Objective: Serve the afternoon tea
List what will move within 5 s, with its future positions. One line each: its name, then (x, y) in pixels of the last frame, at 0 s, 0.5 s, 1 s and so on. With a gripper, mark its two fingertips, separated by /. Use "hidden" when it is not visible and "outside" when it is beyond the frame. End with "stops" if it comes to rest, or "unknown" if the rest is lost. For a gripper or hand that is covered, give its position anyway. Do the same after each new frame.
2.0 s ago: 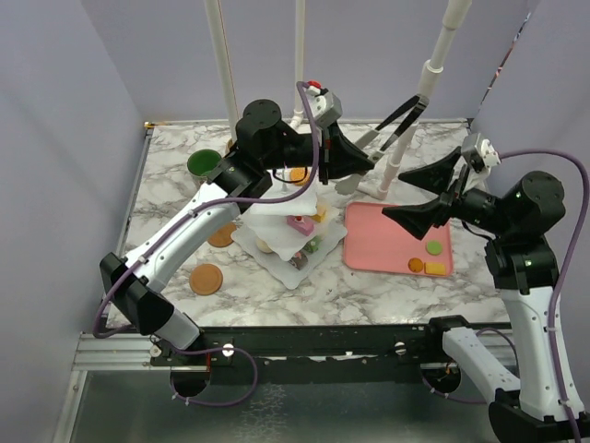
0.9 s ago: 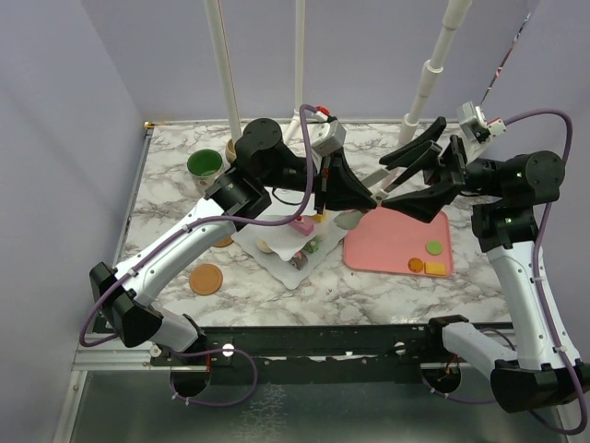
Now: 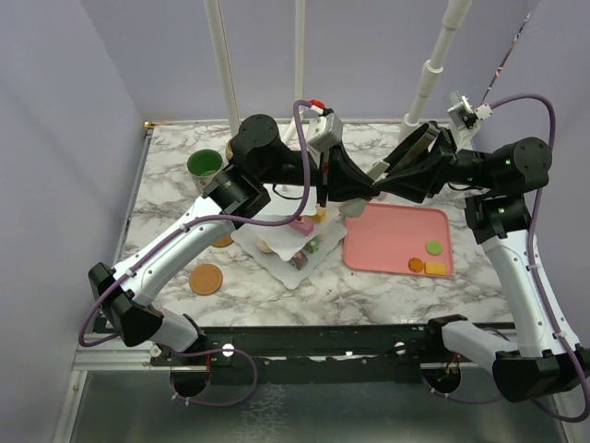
metal serving tongs: (391, 167) (393, 161) (395, 150) (403, 134) (404, 134) (406, 138) (406, 149) (406, 156) (406, 154) (406, 152) (415, 175)
robot's left gripper: (381, 191)/(381, 191) (381, 182)/(381, 194) (367, 161)/(374, 189) (357, 150)/(377, 194) (358, 136)/(384, 174) (359, 147)/(373, 168) (360, 152)/(370, 170) (359, 157)/(368, 176) (364, 162)/(372, 182) (364, 160)/(378, 202) (347, 156)/(369, 199)
robot's right gripper: (374, 182)/(372, 167) (373, 174)/(373, 165) (376, 160)/(377, 152) (382, 143)/(385, 136) (383, 142)/(386, 136) (382, 146)/(384, 140) (381, 160)/(384, 144) (379, 176)/(379, 151) (374, 168)/(376, 156) (375, 163)/(380, 149) (390, 164)/(407, 157)

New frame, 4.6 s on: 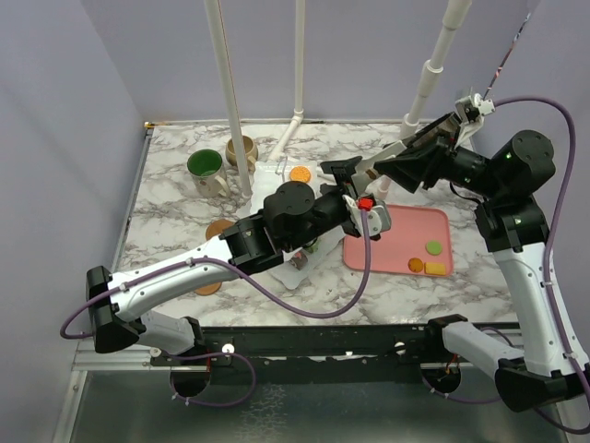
metal serving tongs: (406, 151) (418, 181) (430, 209) (435, 208) (437, 209) (419, 235) (416, 249) stops
robot's left gripper: (362, 159)/(378, 201) (349, 163)/(368, 207) (373, 226)/(369, 264) (371, 262)/(367, 279) (370, 266)/(369, 280) (372, 268)/(373, 275) (383, 280)/(384, 281) (384, 262)/(393, 278) (362, 210)/(371, 230) (365, 207)/(371, 220) (368, 211)/(375, 225)
robot's right gripper: (377, 161)/(384, 147) (395, 168)/(414, 164) (424, 199)/(446, 204) (434, 198)/(456, 205) (440, 197)/(462, 204) (446, 196)/(468, 205) (446, 195)/(469, 205) (441, 202)/(463, 213) (444, 200)/(466, 212) (446, 200)/(468, 212) (450, 198)/(472, 211)

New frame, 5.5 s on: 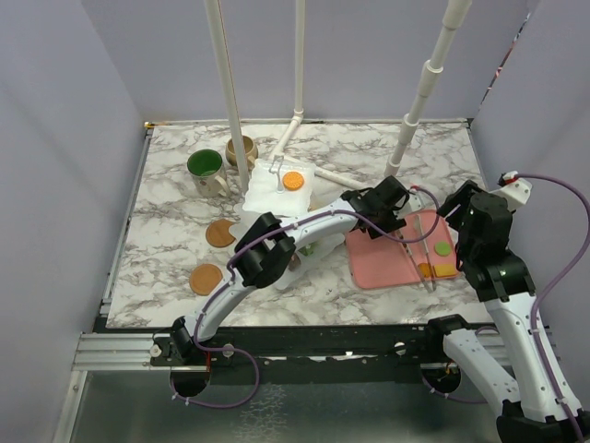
metal serving tongs: (418, 252) (418, 252) (418, 252) (418, 252) (418, 252) (418, 252) (418, 252) (422, 239) (430, 226) (423, 205) (415, 197)
robot's left gripper: (369, 209)/(377, 229) (388, 212)/(382, 240) (408, 229)/(392, 248) (396, 245)/(390, 249) (407, 246)/(394, 256) (419, 240)/(405, 252) (410, 247)/(403, 252) (398, 254)/(397, 254) (410, 233)/(410, 233) (413, 218)/(413, 218) (391, 214)/(391, 215)
robot's right gripper: (451, 196)/(474, 210) (455, 190)/(478, 206) (460, 182)/(484, 199) (457, 183)/(482, 199) (458, 183)/(483, 199) (457, 184)/(482, 200) (456, 187)/(481, 203) (453, 186)/(478, 202) (449, 160)/(483, 170) (436, 172)/(470, 149) (414, 201)/(435, 167)

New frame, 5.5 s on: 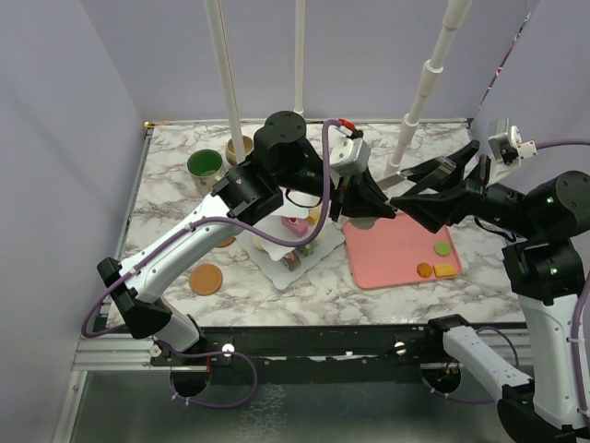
metal serving tongs: (406, 188) (407, 184) (410, 172) (427, 159) (431, 153) (431, 154) (430, 159) (431, 159) (441, 190) (446, 226) hidden
robot's left gripper: (397, 213)/(397, 213) (397, 210)/(397, 210) (400, 186)/(396, 222) (371, 141)/(388, 187) (395, 155)/(410, 200) (385, 162)/(392, 181) (386, 162)/(394, 181) (388, 159)/(401, 200) (374, 166)/(392, 208) (279, 122)/(320, 158) (264, 146)/(302, 180)
robot's right gripper: (392, 194)/(400, 170) (389, 188)/(392, 173) (397, 172)/(402, 163) (414, 155)/(421, 149) (414, 150)/(419, 146) (409, 154)/(414, 150) (390, 167)/(400, 157) (395, 167)/(403, 160) (424, 186)/(437, 188) (439, 219)/(451, 225) (446, 235)/(457, 244)

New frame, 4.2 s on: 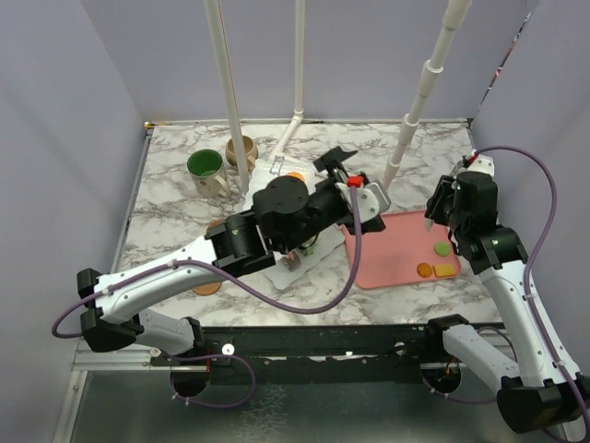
metal serving tongs: (446, 205) (446, 237) hidden hidden hidden hidden hidden hidden (391, 155) (355, 161) (319, 168)
round green cookie: (442, 248) (442, 248) hidden hidden hidden hidden hidden hidden (379, 162) hidden hidden
robot's left gripper: (357, 152)/(381, 195) (262, 133)/(303, 168) (263, 147)/(302, 180) (261, 147)/(300, 180) (261, 146)/(300, 180) (261, 145)/(300, 178) (256, 134)/(298, 168) (257, 133)/(299, 167) (264, 125)/(306, 158) (229, 110)/(280, 137) (232, 113)/(281, 141)
robot's right gripper: (431, 201)/(444, 204) (439, 228)/(451, 234) (449, 233)/(459, 241) (448, 226)/(462, 238) (449, 227)/(464, 242) (448, 228)/(463, 244) (453, 232)/(464, 243) (445, 202)/(456, 212) (365, 147)/(380, 148) (306, 163)/(321, 157) (286, 180)/(302, 172)

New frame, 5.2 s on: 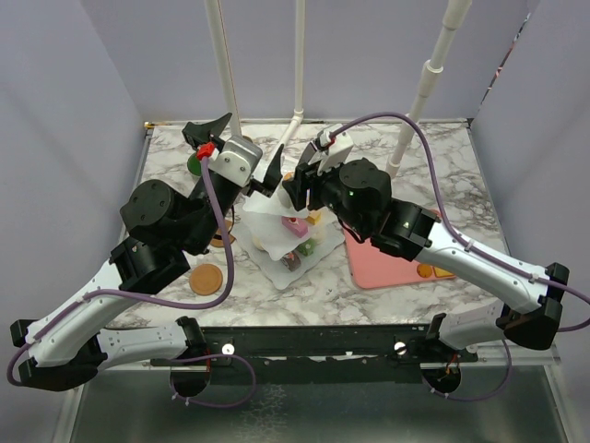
metal serving tongs: (302, 172) (343, 176) (392, 196) hidden hidden hidden hidden hidden (419, 258) (411, 248) (402, 238)
round orange cookie: (424, 269) (424, 269) hidden hidden hidden hidden hidden hidden hidden hidden (412, 270)
robot's left gripper: (235, 115)/(283, 144) (237, 116)/(285, 146) (244, 117)/(290, 147) (247, 119)/(293, 150) (248, 120)/(293, 152) (248, 121)/(294, 152) (248, 121)/(294, 152) (249, 122)/(294, 154) (249, 122)/(294, 154) (252, 124)/(296, 156) (295, 145)/(328, 179)
robot's right gripper: (284, 181)/(304, 172) (300, 176)/(323, 167) (372, 196)/(395, 199) (408, 227)/(425, 239) (419, 235)/(433, 250) (428, 244)/(442, 260) (432, 248)/(445, 265) (433, 247)/(445, 263) (420, 235)/(432, 249) (419, 228)/(432, 245) (401, 225)/(417, 243)

